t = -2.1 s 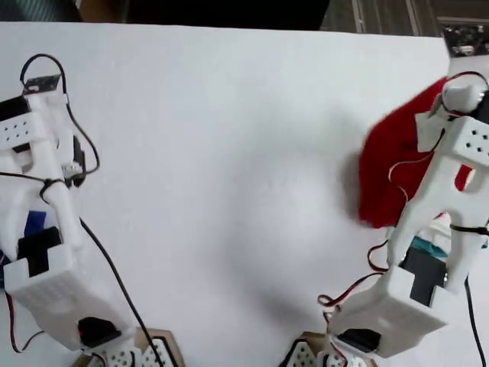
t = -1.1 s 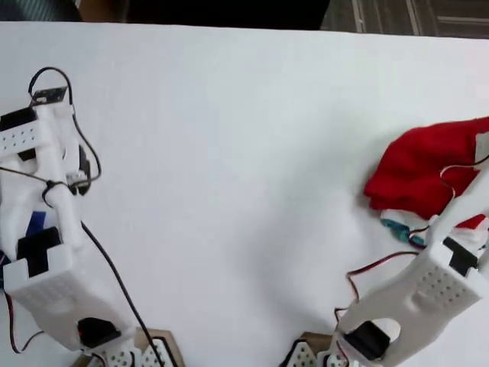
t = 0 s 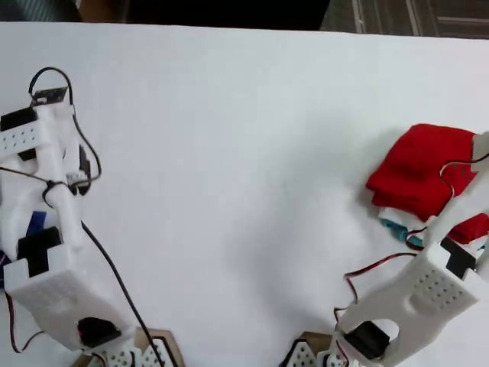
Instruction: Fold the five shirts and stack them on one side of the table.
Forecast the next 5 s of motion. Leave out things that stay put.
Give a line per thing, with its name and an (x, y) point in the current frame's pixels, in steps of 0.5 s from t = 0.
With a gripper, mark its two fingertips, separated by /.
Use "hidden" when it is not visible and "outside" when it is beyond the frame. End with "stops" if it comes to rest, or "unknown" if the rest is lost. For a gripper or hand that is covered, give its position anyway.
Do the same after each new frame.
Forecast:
left gripper: (84, 193)/(79, 194) (84, 193)/(79, 194) (84, 193)/(79, 194) (84, 193)/(79, 194) (84, 193)/(79, 194) (47, 179)/(42, 181) outside outside outside outside (201, 155)/(196, 154)
right gripper: (471, 164)/(484, 151) (476, 188)/(486, 176) (479, 204)/(487, 191) (479, 205)/(487, 192) (482, 206)/(487, 195) (446, 180)/(458, 165) (356, 168)/(375, 151) (297, 196)/(317, 178) (304, 226)/(323, 208) (319, 225)/(339, 209) (355, 227)/(377, 214)

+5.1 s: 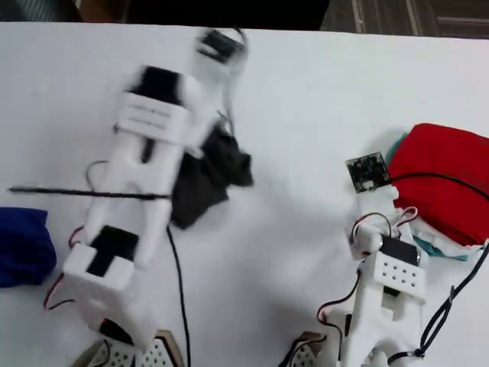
dark grey shirt with white print: (189, 163) (196, 161) (196, 161) (196, 160) (209, 160) (231, 161) (236, 161) (236, 161) (226, 151) (213, 167) (232, 174)
left gripper: (201, 155)/(196, 154) (186, 153)/(158, 147) (86, 183)/(64, 202) (70, 196)/(47, 219) (76, 195)/(51, 217) (84, 187)/(58, 208) (61, 196)/(40, 218) (53, 202)/(34, 225) (51, 199)/(34, 222) stops
right gripper: (362, 227)/(385, 215) (336, 213)/(357, 196) (240, 199)/(257, 180) (228, 181)/(237, 171) (235, 170)/(243, 161) (240, 166)/(255, 149) (231, 179)/(247, 161) (247, 165)/(258, 154) (231, 119)/(237, 115) (222, 130)/(232, 121) (268, 130)/(284, 116)

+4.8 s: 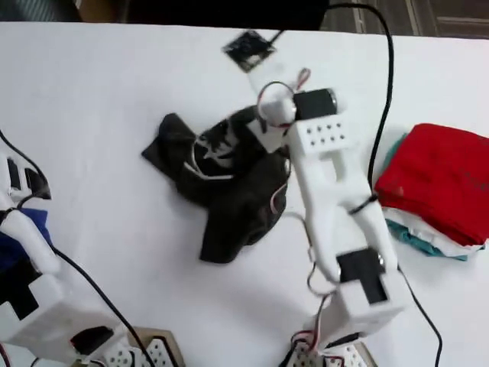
dark grey shirt with white print: (231, 174) (234, 174) (234, 174) (234, 174) (234, 172) (234, 161) (235, 154) (235, 160) (236, 159) stops
left gripper: (51, 199)/(34, 222) (44, 196)/(28, 219) (16, 203)/(5, 229) (14, 205)/(3, 231) (14, 205)/(3, 231) (18, 210)/(5, 236) (86, 219)/(62, 237) (106, 215)/(78, 229) (51, 216)/(33, 238) (42, 221)/(25, 244) (43, 221)/(27, 244)
right gripper: (266, 127)/(280, 115) (271, 134)/(290, 118) (199, 214)/(212, 192) (206, 260)/(212, 238) (220, 239)/(224, 233) (242, 171)/(248, 167) (236, 101)/(246, 92) (229, 127)/(253, 104) (191, 184)/(205, 164) (243, 151)/(261, 136) (252, 141)/(269, 126)

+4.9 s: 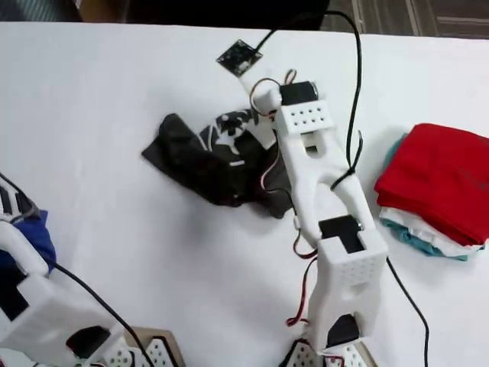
left gripper: (40, 219)/(24, 242) (53, 229)/(37, 252) (53, 229)/(37, 252) (53, 229)/(37, 252) (53, 229)/(37, 252) (53, 229)/(37, 252) (53, 229)/(37, 252) (53, 229)/(37, 252) (55, 229)/(39, 250) (60, 226)/(44, 247) (66, 224)/(48, 245)
right gripper: (260, 136)/(277, 122) (222, 158)/(237, 141) (198, 179)/(212, 162) (233, 158)/(248, 143) (223, 161)/(238, 146) (212, 165)/(227, 149) (218, 163)/(232, 148) (226, 161)/(236, 150) (233, 148)/(238, 143) (240, 113)/(245, 109) (240, 106)/(245, 101)

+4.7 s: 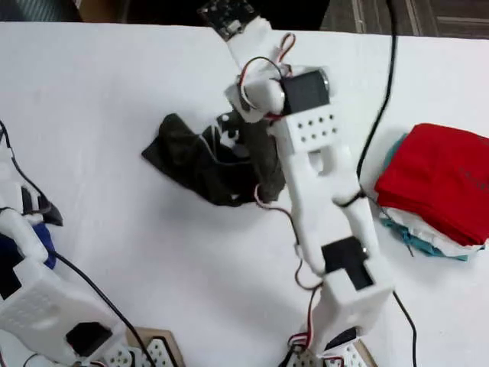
dark grey shirt with white print: (236, 150) (236, 153) (235, 155) (243, 139) (249, 133) (250, 135) (251, 135) (251, 135) (251, 135) (250, 134) (241, 129)
left gripper: (63, 226)/(46, 246) (68, 224)/(50, 244) (73, 222)/(54, 242) (146, 222)/(121, 224) (196, 213)/(169, 202) (210, 202)/(187, 190) (210, 198)/(190, 189) (214, 197)/(199, 191) (221, 199)/(211, 195) (220, 196)/(214, 193) (188, 168)/(182, 166)
right gripper: (242, 99)/(248, 95) (239, 110)/(244, 106) (235, 122)/(241, 117) (287, 55)/(293, 50) (326, 37)/(333, 33) (336, 42)/(343, 38) (344, 41)/(351, 38) (347, 42)/(354, 38) (346, 44)/(353, 40) stops

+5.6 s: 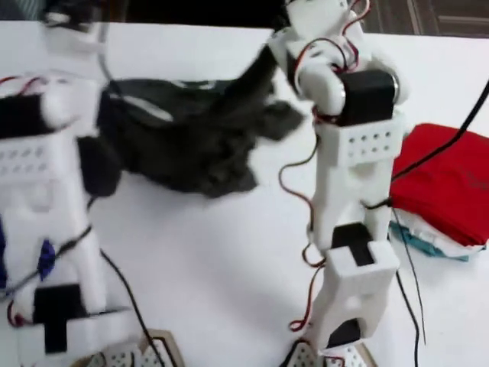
dark grey shirt with white print: (186, 131) (168, 137) (168, 141) (186, 143) (189, 143) (189, 143) (189, 143) (189, 141) (186, 137) (183, 115) (176, 102)
left gripper: (107, 93)/(100, 95) (92, 71)/(85, 73) (114, 79)/(103, 80) (188, 129)/(165, 125) (236, 174)/(210, 164) (253, 200)/(229, 189) (258, 205)/(234, 194) (250, 196)/(233, 186) (231, 161)/(225, 158) (151, 109)/(144, 109) (109, 94)/(102, 96)
right gripper: (280, 40)/(287, 35) (273, 34)/(280, 29) (281, 43)/(287, 38) (305, 59)/(311, 55) (319, 56)/(325, 52) (327, 56)/(333, 52) (328, 54)/(334, 51) (329, 54)/(335, 50) (329, 54)/(335, 50) (331, 37)/(337, 34) (328, 18)/(335, 15)

